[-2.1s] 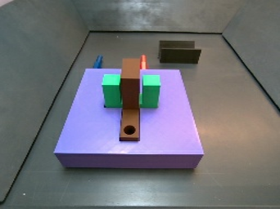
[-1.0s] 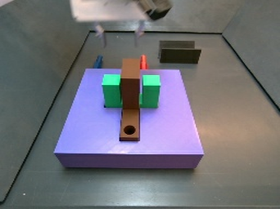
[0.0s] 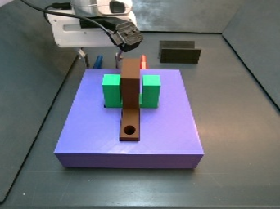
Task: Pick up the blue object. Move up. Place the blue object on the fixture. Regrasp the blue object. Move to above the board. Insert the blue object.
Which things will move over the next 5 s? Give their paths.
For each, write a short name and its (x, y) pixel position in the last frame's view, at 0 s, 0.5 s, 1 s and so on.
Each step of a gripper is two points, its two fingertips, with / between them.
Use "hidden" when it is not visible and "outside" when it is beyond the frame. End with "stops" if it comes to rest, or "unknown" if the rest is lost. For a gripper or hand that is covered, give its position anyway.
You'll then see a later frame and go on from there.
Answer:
blue peg: (97, 65) (97, 65) (97, 65) (97, 65) (98, 64) (99, 60) (100, 55) (101, 49) (122, 41) (137, 38) (150, 32)
gripper: (117, 67)/(88, 68) (110, 70)/(82, 71) (110, 73)/(82, 73) (102, 72)/(90, 72) (104, 72)/(91, 72) (102, 72)/(89, 72) (99, 59)/(86, 59) (108, 53)/(95, 53) (127, 46)/(114, 47) (145, 42)/(132, 44) (157, 35)/(144, 35)

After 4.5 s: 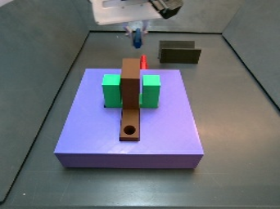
blue peg: (137, 38) (150, 32) (162, 28) (172, 25) (179, 26) (180, 33) (179, 40) (181, 43) stops
gripper: (145, 42)/(132, 44) (157, 35)/(144, 35) (168, 31)/(155, 30) (180, 25)/(166, 25) (187, 21)/(173, 22) (188, 32)/(175, 33) (186, 40)/(173, 41) (189, 41)/(176, 42) stops

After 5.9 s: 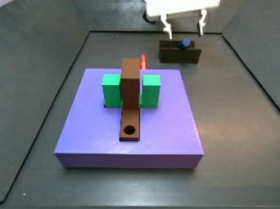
gripper: (200, 35)/(171, 40) (210, 18)/(179, 28) (213, 18)/(181, 24) (214, 16)/(183, 20) (212, 15)/(181, 18) (208, 14)/(177, 17) (203, 26)/(173, 29) (200, 33)/(171, 36) (199, 40)/(171, 43) (202, 44)/(174, 47) (199, 42)/(172, 45)

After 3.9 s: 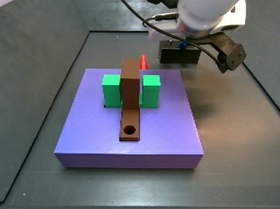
blue peg: (184, 44) (184, 44) (184, 44) (184, 44) (184, 44) (184, 44) (184, 44) (193, 36) hidden hidden hidden
gripper: (198, 40)/(170, 43) (202, 44)/(174, 46) (200, 42)/(172, 45) (199, 42)/(172, 45) (192, 44)/(179, 45) (194, 44)/(182, 45) (194, 44)/(182, 45) (196, 42)/(183, 43) outside outside outside

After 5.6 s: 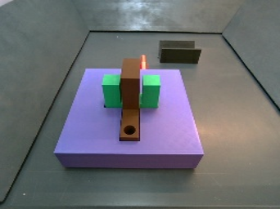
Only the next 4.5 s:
blue peg: hidden (133, 0) (135, 8) (135, 39) (135, 70) (133, 94) (128, 100) (128, 110) (129, 115) (131, 120)
gripper: outside outside outside outside (155, 62)/(125, 61) (147, 89)/(119, 87) (142, 95)/(115, 93) (141, 106)/(115, 103) (146, 116)/(122, 113) (142, 116)/(119, 112)

